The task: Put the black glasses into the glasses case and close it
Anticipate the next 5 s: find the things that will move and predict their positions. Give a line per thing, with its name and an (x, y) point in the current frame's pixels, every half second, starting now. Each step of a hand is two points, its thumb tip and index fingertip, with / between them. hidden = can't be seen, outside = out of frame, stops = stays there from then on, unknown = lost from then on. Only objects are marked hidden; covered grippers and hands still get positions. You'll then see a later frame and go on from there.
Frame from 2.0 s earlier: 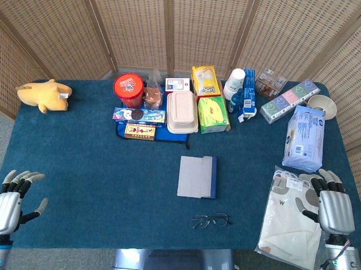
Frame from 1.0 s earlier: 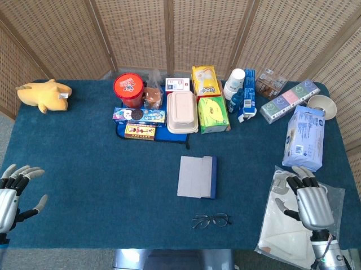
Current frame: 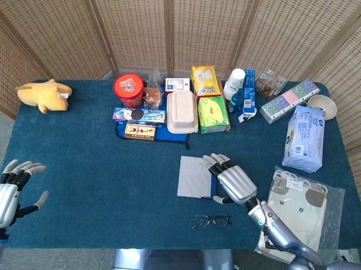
grey and blue glasses case: (197, 177) (197, 177) (197, 177) (198, 177) (204, 177) (219, 179) (225, 178) (225, 178) (225, 178) (228, 174) (230, 173)
left robot hand: (47, 192)/(46, 167) (45, 192)/(43, 167) (42, 192)/(40, 168) (42, 192)/(39, 168) (43, 192)/(42, 168) (45, 192)/(43, 167) (43, 192)/(42, 167) (39, 192)/(38, 168) (42, 192)/(39, 168) (38, 195)/(36, 170) (38, 195)/(36, 170)
right robot hand: (214, 197)/(200, 161) (202, 194)/(184, 157) (196, 192)/(177, 158) (200, 191)/(179, 158) (215, 186)/(193, 155) (231, 176)/(212, 146) (233, 169)/(214, 139) (228, 170)/(207, 140) (236, 173)/(216, 143) (239, 166)/(220, 135) (240, 175)/(221, 144)

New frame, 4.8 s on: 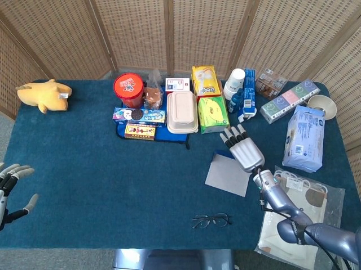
left robot hand: (37, 195)/(34, 170) (41, 194)/(39, 169) (44, 194)/(43, 169) (44, 192)/(43, 168) (43, 191)/(41, 167) (40, 192)/(39, 168) (37, 193)/(35, 168) (33, 194)/(31, 169) (31, 194)/(28, 169) (29, 194)/(26, 169) (28, 194)/(24, 169)
right robot hand: (240, 165)/(221, 134) (239, 188)/(222, 159) (237, 206)/(219, 178) (232, 220)/(212, 189) (226, 227)/(207, 193) (222, 228)/(204, 195) (220, 227)/(203, 196) (216, 226)/(203, 198) (215, 226)/(204, 201) (213, 226)/(204, 204) (211, 225)/(204, 206)

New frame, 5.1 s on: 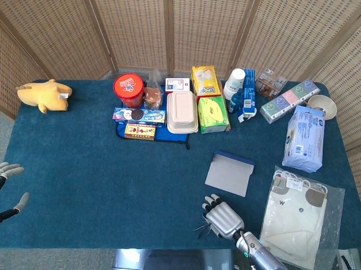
black glasses: (213, 223) (213, 223) (214, 212) (214, 193) (216, 180) (223, 176) stops
right robot hand: (211, 224)/(204, 206) (207, 219)/(204, 208) (209, 208)/(207, 197) (212, 190)/(209, 179) (215, 178)/(211, 166) (225, 174)/(220, 161) (228, 173)/(223, 154) (229, 183)/(211, 150) (220, 183)/(201, 150) (219, 181)/(200, 148) (221, 177)/(201, 145)

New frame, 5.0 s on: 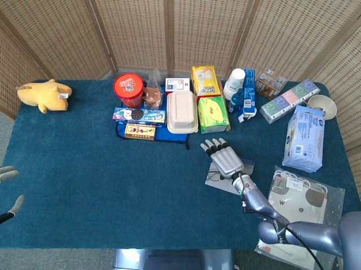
grey and blue glasses case: (230, 173) (230, 173) (230, 173) (230, 173) (230, 173) (230, 173) (230, 173) (230, 173) (230, 174) (230, 188) (230, 193)
black glasses: (226, 175) (228, 169) (229, 168) (231, 165) (233, 164) (233, 164) (233, 164) (233, 164) (232, 165) (230, 178) (229, 182)
left robot hand: (23, 196)/(18, 172) (22, 196)/(17, 173) (22, 196)/(17, 173) (21, 196)/(17, 172) (22, 196)/(17, 172) (25, 196)/(20, 173) stops
right robot hand: (221, 177)/(201, 145) (230, 170)/(213, 137) (232, 169)/(217, 136) (237, 166)/(222, 133) (237, 167)/(222, 133) (234, 175)/(218, 139) (230, 170)/(220, 138) (232, 172)/(224, 143) (232, 175)/(225, 150) (228, 190)/(220, 165) (234, 191)/(227, 165)

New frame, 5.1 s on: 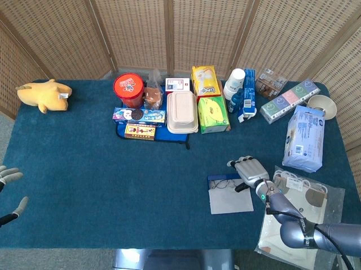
grey and blue glasses case: (230, 194) (225, 201) (219, 208) (217, 216) (218, 219) (220, 223) (220, 228) (220, 232) stops
black glasses: (228, 183) (227, 191) (220, 197) (216, 205) (217, 209) (220, 213) (221, 217) (221, 221) stops
left robot hand: (26, 197)/(23, 174) (28, 196)/(25, 173) (25, 198)/(22, 174) (25, 198)/(21, 174) (27, 197)/(24, 173) (28, 197)/(24, 173) (28, 197)/(24, 174) (28, 198)/(24, 175) (28, 198)/(24, 175) (30, 197)/(26, 174) (31, 192)/(26, 168)
right robot hand: (236, 190)/(228, 164) (236, 204)/(228, 178) (226, 210)/(215, 184) (219, 217)/(205, 192) (223, 220)/(209, 195) (227, 225)/(213, 199) (229, 230)/(215, 203) (226, 233)/(212, 206) (226, 234)/(210, 207) (230, 229)/(215, 198) (242, 231)/(228, 193)

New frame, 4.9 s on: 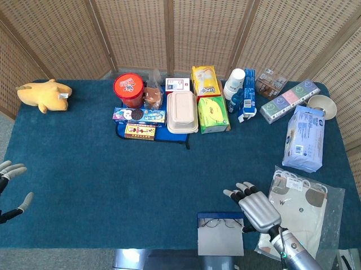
left robot hand: (31, 193)/(26, 169) (29, 188)/(22, 163) (16, 183)/(6, 156) (9, 178)/(1, 152) (8, 175)/(0, 149) (2, 177)/(0, 151) outside outside outside outside outside
right robot hand: (240, 230)/(225, 192) (248, 234)/(242, 199) (255, 246)/(249, 210) (261, 257)/(254, 220) (259, 261)/(252, 224) (251, 261)/(243, 225) (245, 259)/(238, 225) (241, 256)/(235, 223) (237, 254)/(234, 221) (236, 253)/(232, 220) (234, 250)/(232, 216)

